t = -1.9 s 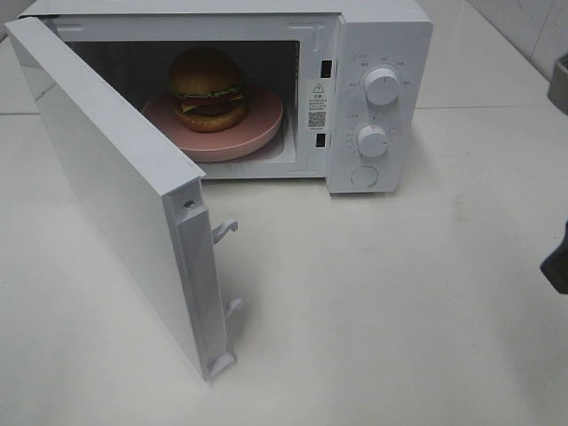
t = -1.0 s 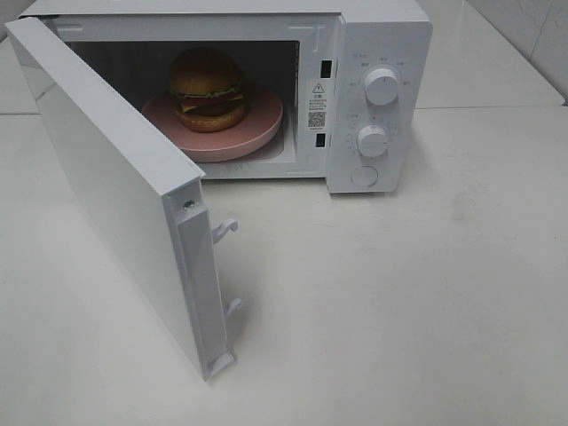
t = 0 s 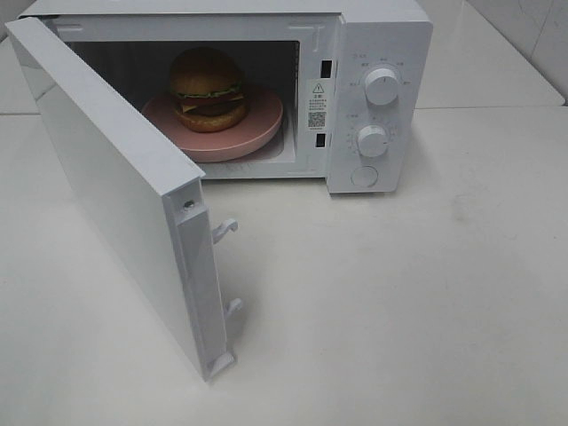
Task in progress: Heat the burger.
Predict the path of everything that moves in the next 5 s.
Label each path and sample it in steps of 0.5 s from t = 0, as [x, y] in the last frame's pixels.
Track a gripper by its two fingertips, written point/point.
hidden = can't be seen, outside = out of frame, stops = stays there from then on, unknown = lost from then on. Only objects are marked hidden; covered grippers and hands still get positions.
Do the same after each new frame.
white microwave door: [130, 192] [130, 192] [130, 192] [130, 192] [130, 192] [130, 192] [130, 192] [130, 192] [130, 192] [130, 192] [140, 183]

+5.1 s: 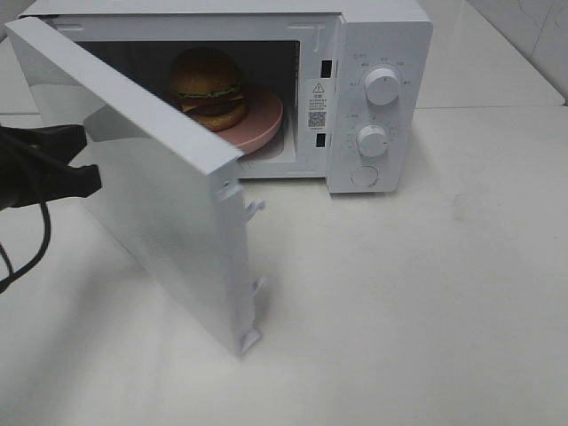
white microwave door: [146, 179] [176, 133] [188, 113] [188, 111] [188, 107] stops
left gripper: [80, 130]/[84, 138] [146, 112]/[151, 119] [199, 96]/[207, 102] [245, 81]/[256, 88] [253, 63]/[267, 73] [255, 57]/[271, 68] [235, 67]/[285, 97] [189, 76]/[263, 130] [115, 89]/[188, 147] outside outside

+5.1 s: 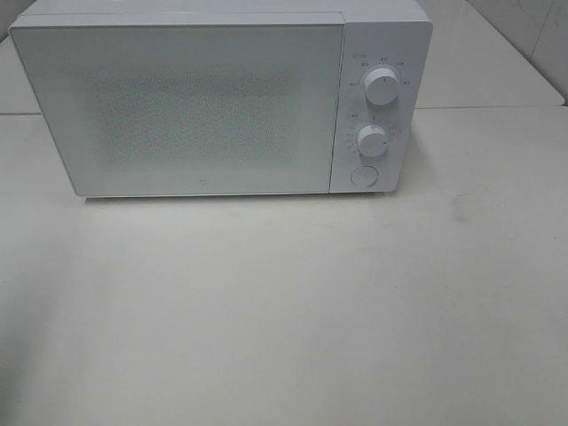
right gripper: outside outside outside outside outside outside outside outside outside [513, 115]/[566, 112] [471, 145]/[538, 139]

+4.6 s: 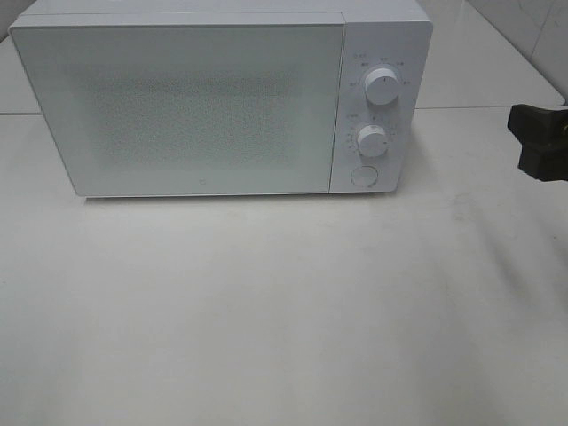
right gripper: [513, 115]/[566, 112] [465, 150]/[533, 143] [408, 164]/[482, 160] [370, 153]/[443, 151] [355, 145]/[429, 143] [346, 143]/[419, 140] [342, 134]/[411, 133] [339, 136]/[406, 136] [348, 140]/[395, 140] [356, 139]/[389, 141] [359, 135]/[386, 145]

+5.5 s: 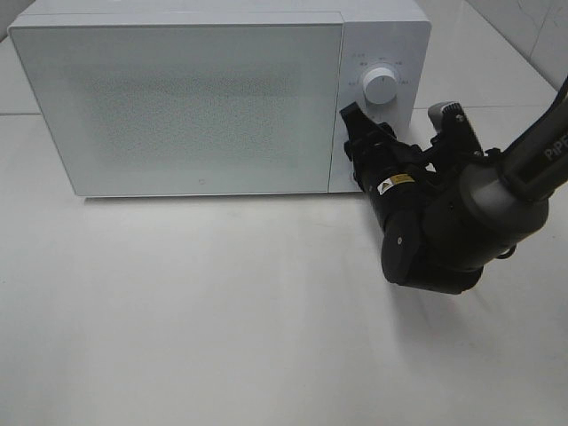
right gripper: [363, 130]/[382, 151] [371, 126]/[374, 154] [374, 126]/[370, 154] [371, 122]/[365, 163] [371, 124]/[371, 174] [383, 141]/[403, 170] [411, 160]/[454, 166] [469, 176]/[531, 163] outside outside outside

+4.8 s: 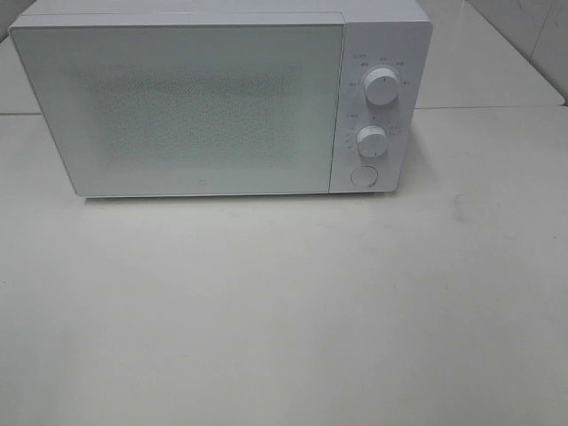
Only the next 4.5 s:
right gripper: outside outside outside outside outside [509, 95]/[564, 94] [470, 118]/[540, 107] [432, 159]/[498, 149] [391, 193]/[456, 190] [385, 180]/[419, 182]

